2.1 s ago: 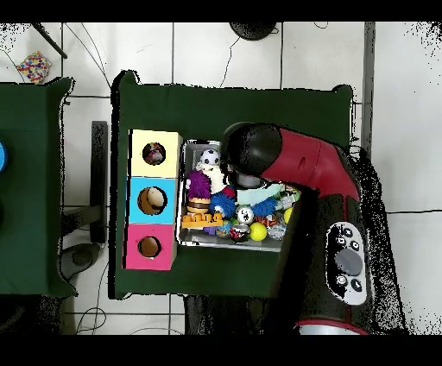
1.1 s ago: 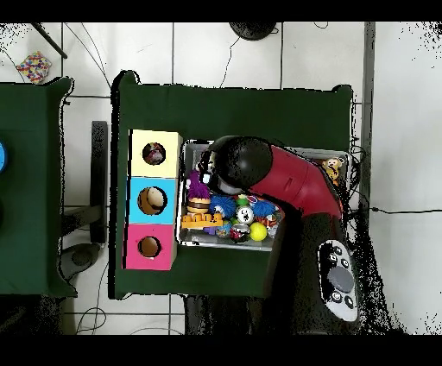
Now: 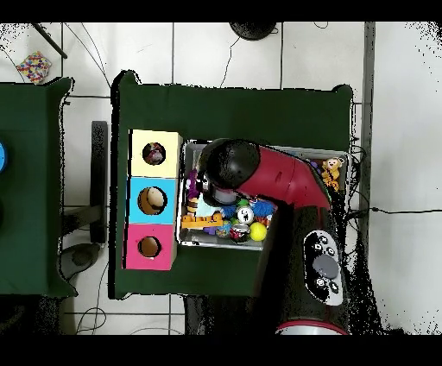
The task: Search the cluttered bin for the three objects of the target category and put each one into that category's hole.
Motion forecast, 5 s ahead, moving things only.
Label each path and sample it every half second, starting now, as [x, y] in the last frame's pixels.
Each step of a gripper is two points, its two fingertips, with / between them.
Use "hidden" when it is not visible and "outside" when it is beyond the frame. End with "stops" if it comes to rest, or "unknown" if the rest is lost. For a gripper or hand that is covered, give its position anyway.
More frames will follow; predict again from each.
gripper: [215, 189]/[230, 191] [253, 186]/[268, 185] [278, 177]/[293, 175] [299, 172]/[314, 169] [304, 165]/[319, 163] [305, 160]/[320, 157] [307, 171]/[321, 168] [309, 178]/[323, 175] [307, 181]/[320, 177] [317, 186]/[330, 184] [328, 193]/[341, 191]

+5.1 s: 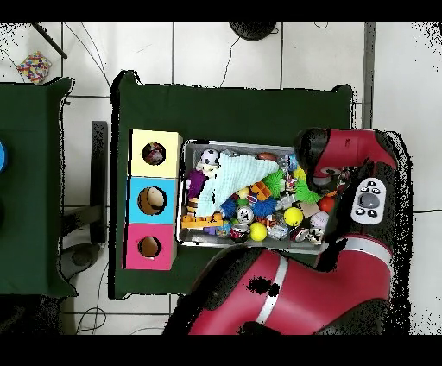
gripper: [329, 195]/[342, 194] [324, 205]/[338, 205] [320, 203]/[334, 204] [314, 193]/[327, 193] [311, 188]/[324, 189] [308, 187]/[322, 187] [306, 183]/[320, 184] [306, 174]/[319, 175] [302, 179]/[315, 179] [300, 180]/[314, 180] [297, 178]/[310, 178]

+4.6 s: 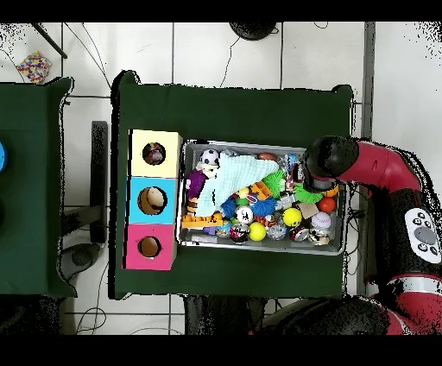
gripper: [300, 180]/[313, 180] [297, 177]/[310, 178] [293, 175]/[306, 175] [293, 174]/[306, 174] [292, 175]/[306, 175] [292, 174]/[305, 175] [287, 167]/[300, 168] [279, 160]/[292, 161] [266, 155]/[278, 157] [256, 162]/[268, 165] [253, 168]/[265, 170]

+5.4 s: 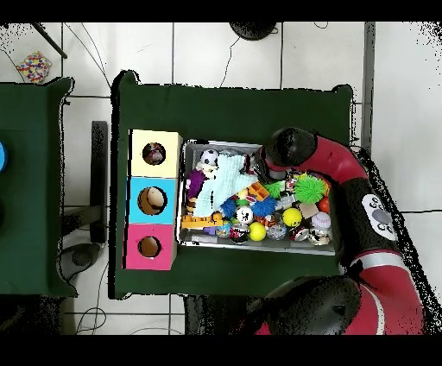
mint green cloth: [225, 182] [225, 182] [226, 182] [237, 181] [255, 178] [267, 181] [279, 194] [292, 205] [297, 202] stops
long orange building block: [255, 189] [254, 191] [255, 191] [259, 191] [266, 188] hidden hidden [263, 182] [261, 183] [257, 185] [257, 185]
gripper: [247, 173]/[259, 174] [252, 173]/[253, 173] [253, 173]/[253, 173] [271, 171]/[271, 171] [293, 164]/[293, 164] [303, 175]/[303, 175] [311, 201]/[311, 201] [326, 199]/[328, 198] [326, 188]/[342, 185] [316, 187]/[331, 185] [290, 192]/[304, 192]

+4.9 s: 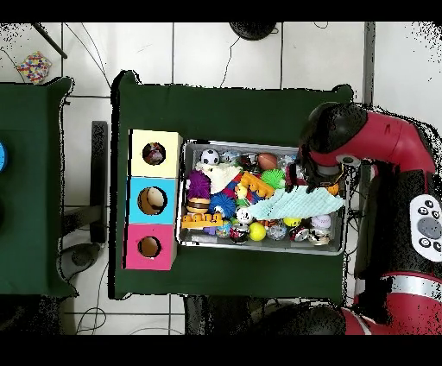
gripper: [296, 191]/[311, 191] [272, 183]/[286, 184] [249, 174]/[262, 175] [233, 183]/[244, 186] [221, 195]/[233, 197] [217, 220]/[230, 222] [219, 216]/[232, 220] [215, 217]/[227, 222] [207, 223]/[218, 227] [199, 228]/[211, 232] [206, 229]/[219, 232]

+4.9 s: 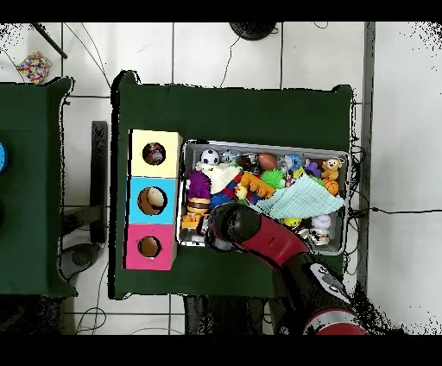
long orange building block: [202, 222] [205, 220] [207, 218] [208, 210] [211, 208] [218, 207] [225, 199] [224, 199] stops
gripper: [206, 229]/[218, 232] [213, 228]/[225, 229] [214, 225]/[226, 227] [216, 216]/[228, 219] [214, 208]/[226, 210] [219, 186]/[231, 188] [224, 169]/[236, 171] [220, 171]/[232, 172] [225, 193]/[238, 192] [238, 198]/[251, 196] [248, 189]/[262, 186]

